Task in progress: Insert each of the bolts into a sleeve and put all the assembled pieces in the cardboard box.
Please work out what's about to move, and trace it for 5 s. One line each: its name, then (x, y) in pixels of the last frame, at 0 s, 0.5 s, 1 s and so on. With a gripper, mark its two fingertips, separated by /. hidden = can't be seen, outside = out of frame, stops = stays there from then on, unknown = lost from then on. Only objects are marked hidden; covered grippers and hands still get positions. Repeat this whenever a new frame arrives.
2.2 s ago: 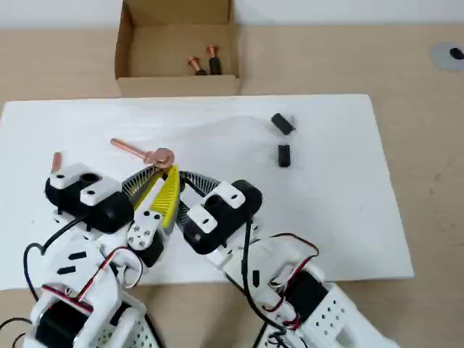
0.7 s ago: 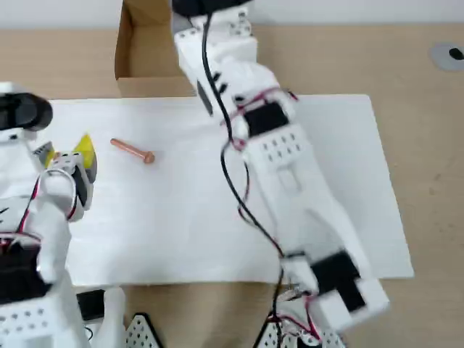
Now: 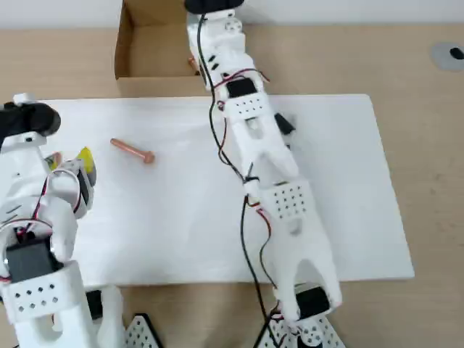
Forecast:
copper bolt: (204, 67) (202, 70) (188, 75) (181, 78) stops
copper bolt: (54, 176) (54, 176) (54, 176) (54, 176) (54, 176) (54, 176) (54, 176) (54, 176) (54, 176) (56, 176) (63, 171)
copper bolt in black sleeve: (199, 70) hidden hidden hidden hidden (210, 68) stops
left gripper: (54, 155)/(86, 147) (54, 165)/(87, 154) (55, 175)/(88, 164) (53, 179)/(86, 169) (47, 175)/(78, 164) (42, 170)/(70, 160) (43, 170)/(71, 161) (47, 172)/(69, 167) (49, 174)/(63, 172) (51, 174)/(68, 171) (58, 167)/(73, 164)
right gripper: (202, 73)/(215, 65) (201, 75)/(215, 67) (197, 75)/(218, 66) (199, 76)/(224, 65) (210, 78)/(234, 67) (220, 80)/(244, 69) (237, 121)/(261, 108) (250, 163)/(275, 150) (257, 184)/(281, 171) stops

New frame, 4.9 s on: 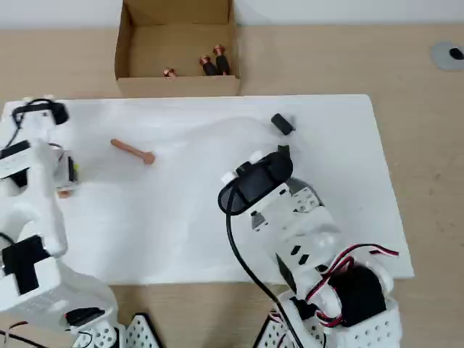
copper bolt: (65, 175) (58, 157) (69, 159) (99, 195) (114, 187) (116, 171) (117, 169) stops
left gripper: (59, 171)/(74, 168) (54, 148)/(67, 150) (62, 153)/(68, 162) (86, 188)/(92, 198) (100, 184)/(106, 193) (106, 169)/(112, 180) (104, 158)/(113, 169) (92, 139)/(111, 144) (89, 181)/(95, 162) (97, 198)/(99, 181) (102, 193)/(105, 173)
right gripper: (257, 185)/(281, 171) (257, 185)/(281, 171) (266, 178)/(291, 166) (271, 175)/(297, 165) (272, 178)/(298, 168) (272, 178)/(298, 168) (271, 180)/(297, 169) (268, 185)/(294, 173) stops

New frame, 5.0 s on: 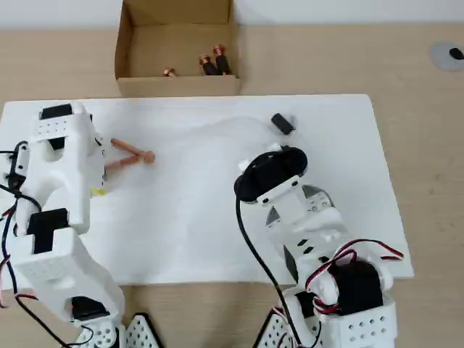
copper bolt: (115, 166) (115, 168) (114, 169) (115, 174) (117, 175) (117, 175) (118, 175) (104, 161) (87, 149) (80, 150) (89, 161)
left gripper: (102, 193)/(105, 173) (98, 184)/(102, 167) (93, 175)/(100, 160) (97, 174)/(101, 159) (104, 177)/(107, 161) (110, 182)/(112, 167) (112, 187)/(113, 172) (95, 168)/(99, 156) (76, 148)/(82, 140) (71, 145)/(81, 139) (83, 149)/(96, 144)
right gripper: (268, 185)/(294, 173) (267, 186)/(293, 174) (266, 187)/(292, 174) (265, 188)/(291, 175) (265, 189)/(290, 176) (265, 189)/(290, 176) (265, 189)/(290, 176) (265, 189)/(290, 176) (278, 175)/(307, 164) (284, 158)/(312, 151) (280, 153)/(306, 148)

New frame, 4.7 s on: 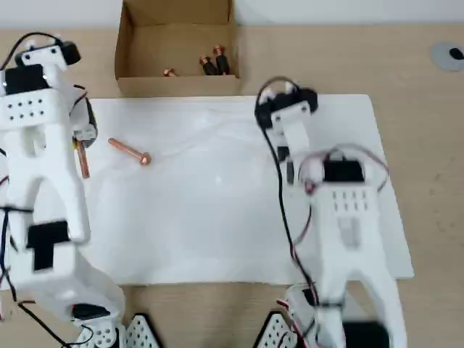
copper bolt: (81, 154) (94, 165) (99, 169) (97, 168) (97, 168) (97, 168) (102, 166) (107, 156) (99, 136) (104, 153) (106, 164)
black sleeve: (284, 156) hidden hidden hidden (284, 156) (282, 154) hidden hidden hidden hidden (221, 161)
left gripper: (73, 147)/(85, 144) (89, 150)/(103, 145) (95, 156)/(111, 152) (94, 165)/(113, 162) (94, 167)/(113, 165) (94, 167)/(113, 165) (99, 164)/(117, 162) (102, 155)/(120, 153) (90, 134)/(109, 129) (91, 152)/(112, 145) (91, 165)/(113, 155)
right gripper: (282, 154)/(309, 148) (279, 153)/(304, 148) (277, 154)/(300, 149) (275, 156)/(296, 151) (276, 158)/(293, 154) (275, 155)/(290, 152) (278, 127)/(294, 123) (278, 95)/(294, 89) (252, 109)/(268, 99) (238, 144)/(254, 132) (213, 167)/(229, 154)

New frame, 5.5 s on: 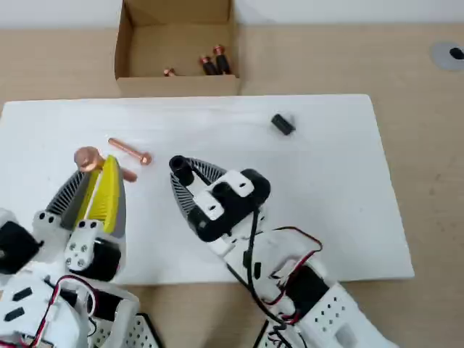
copper bolt: (104, 165) (120, 149) (135, 158) (138, 156) (142, 156) (144, 162) (141, 165) (143, 167) (155, 174) (167, 181) (188, 135)
black sleeve: (181, 170) (160, 186) (161, 186) (162, 188) (163, 190) (164, 190) (163, 189) (163, 189) (167, 188) (170, 186) (186, 171)
left gripper: (88, 167)/(111, 155) (104, 150)/(125, 140) (122, 159)/(144, 150) (126, 156)/(148, 148) (131, 153)/(151, 147) (133, 156)/(152, 150) (130, 161)/(149, 154) (133, 162)/(150, 156) (131, 175)/(157, 173) (130, 188)/(165, 191) (92, 205)/(128, 208)
right gripper: (172, 174)/(187, 159) (150, 191)/(165, 174) (152, 192)/(167, 174) (154, 194)/(168, 176) (155, 196)/(169, 177) (155, 196)/(169, 177) (154, 196)/(168, 177) (154, 196)/(168, 177) (158, 192)/(172, 174) (161, 189)/(175, 171) (180, 142)/(196, 128)

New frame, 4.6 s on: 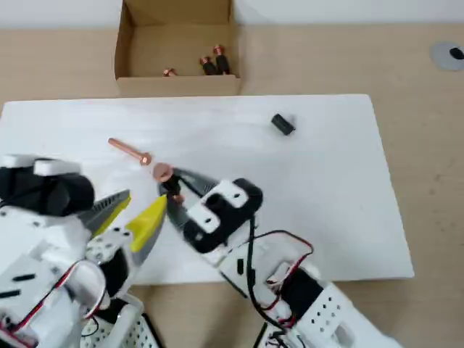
copper bolt: (169, 183) (190, 118) hidden hidden hidden hidden hidden (199, 80) stops
left gripper: (130, 191)/(166, 194) (79, 207)/(114, 207) (51, 222)/(83, 218) (57, 235)/(81, 232) (58, 232)/(74, 230) (53, 219)/(63, 219) (51, 217)/(61, 215) (57, 163)/(74, 158) (65, 158)/(84, 141) (85, 158)/(103, 137) (112, 153)/(130, 137)
right gripper: (162, 189)/(176, 170) (181, 127)/(198, 114) (198, 77)/(214, 68) (206, 65)/(221, 58) (205, 70)/(219, 62) (204, 76)/(219, 68) (201, 77)/(223, 66) (222, 66)/(244, 57) (272, 55)/(297, 47) (311, 53)/(338, 48) (320, 82)/(349, 78)

